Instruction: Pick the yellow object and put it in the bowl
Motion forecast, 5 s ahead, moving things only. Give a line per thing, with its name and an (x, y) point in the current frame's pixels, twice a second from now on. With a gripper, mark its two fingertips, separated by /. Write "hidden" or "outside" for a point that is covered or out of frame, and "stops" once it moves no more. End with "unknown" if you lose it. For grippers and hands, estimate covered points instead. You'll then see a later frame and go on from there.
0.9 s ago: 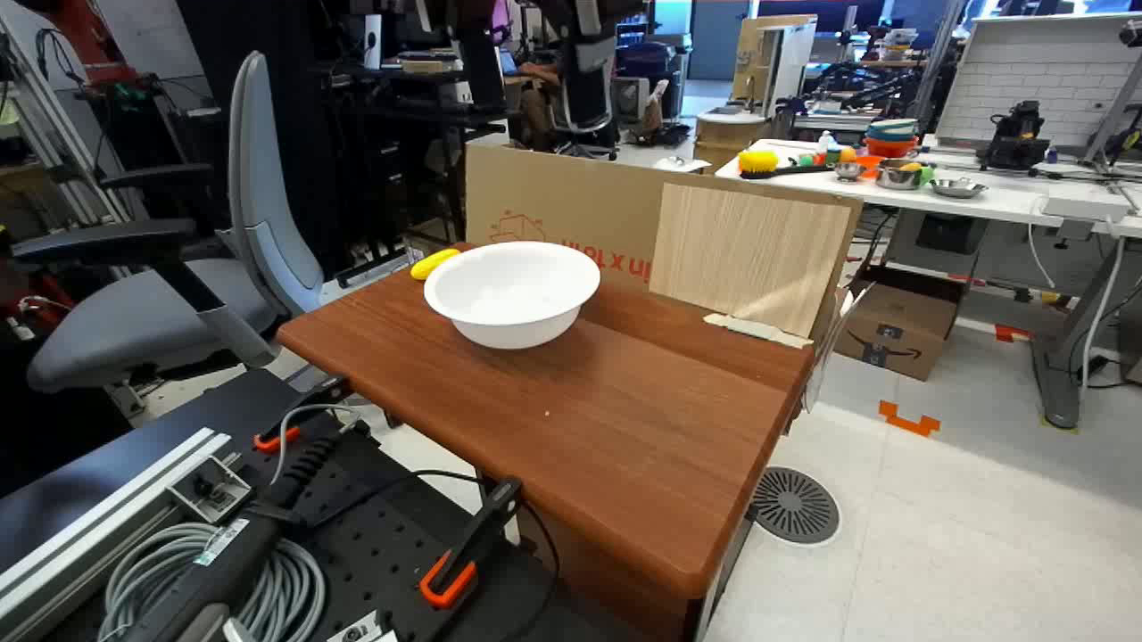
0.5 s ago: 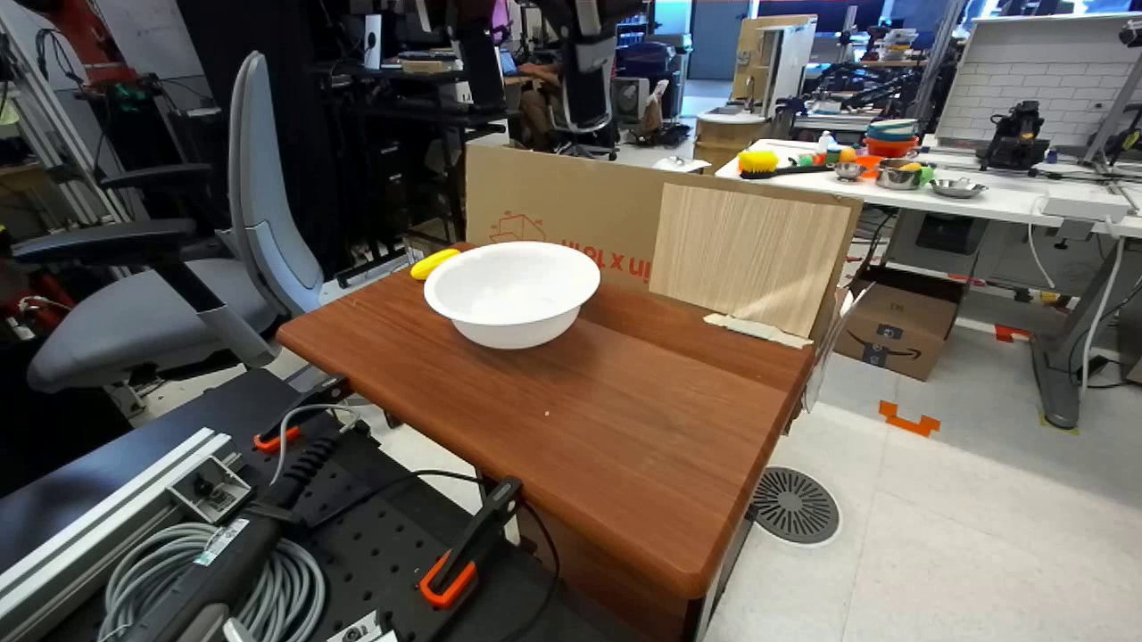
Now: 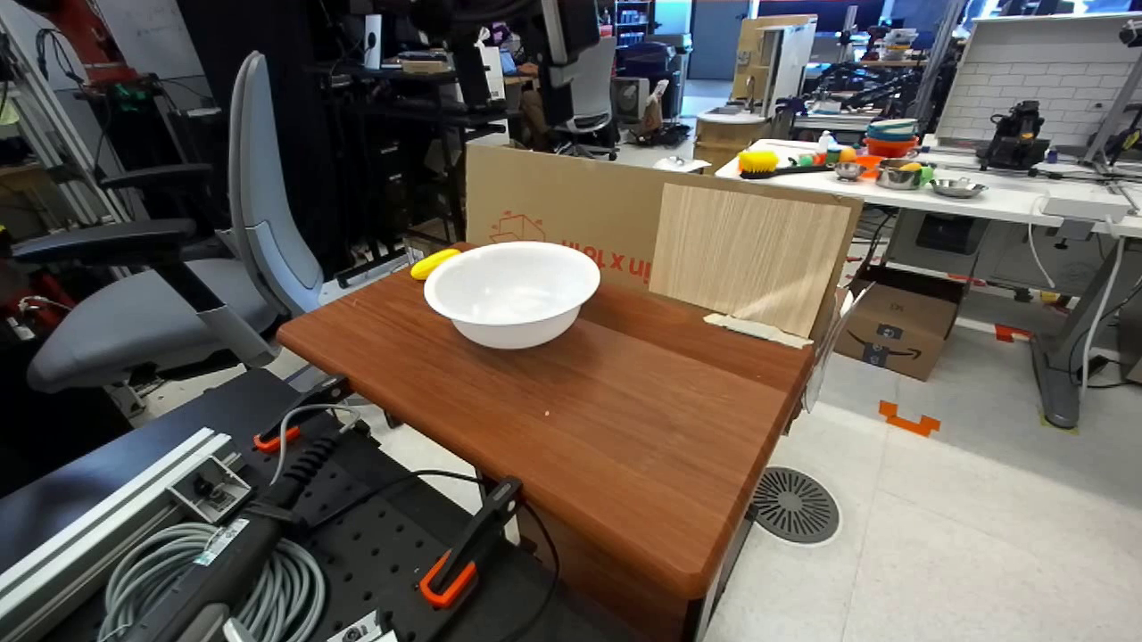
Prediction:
gripper: (558, 122)/(482, 105) (506, 174)/(457, 150) (468, 196)/(427, 173) (449, 237)/(410, 219) (446, 254)/(408, 238) (486, 257)/(452, 240) (498, 257)/(467, 240) (475, 252)/(445, 235) (465, 268)/(437, 250) (457, 276)/(441, 265) (455, 253)/(446, 247)

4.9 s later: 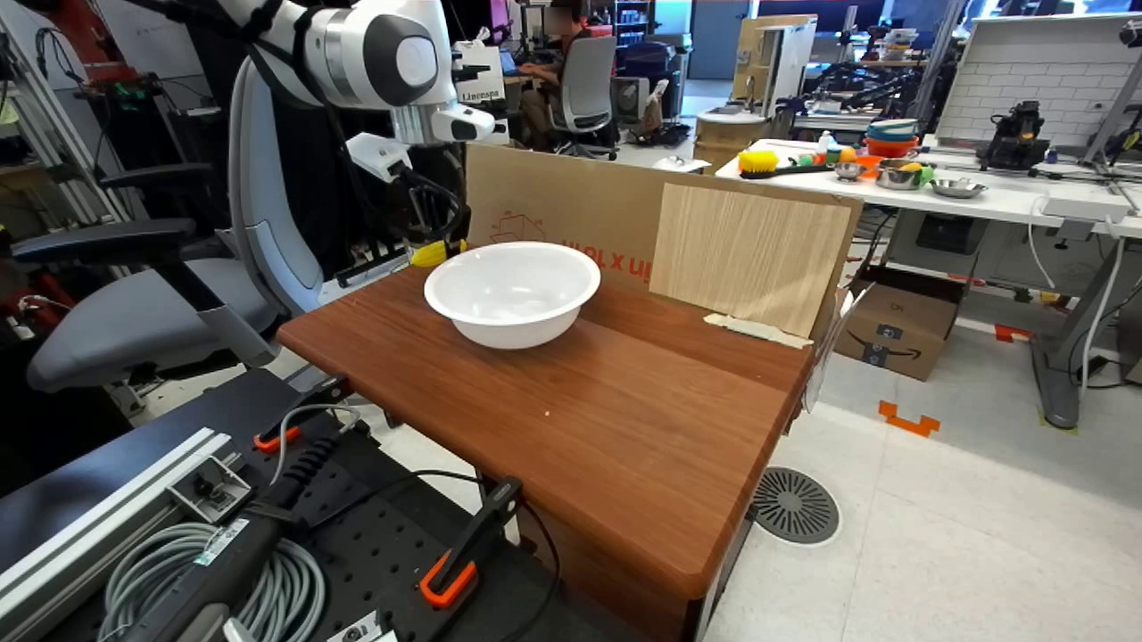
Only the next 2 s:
yellow toy corn: (439, 251) (452, 187) (519, 205) (506, 260) (498, 292)
gripper: (455, 259)/(446, 253) (467, 193)/(459, 185) (539, 220)/(530, 210) (528, 279)/(520, 269) (513, 301)/(495, 278)

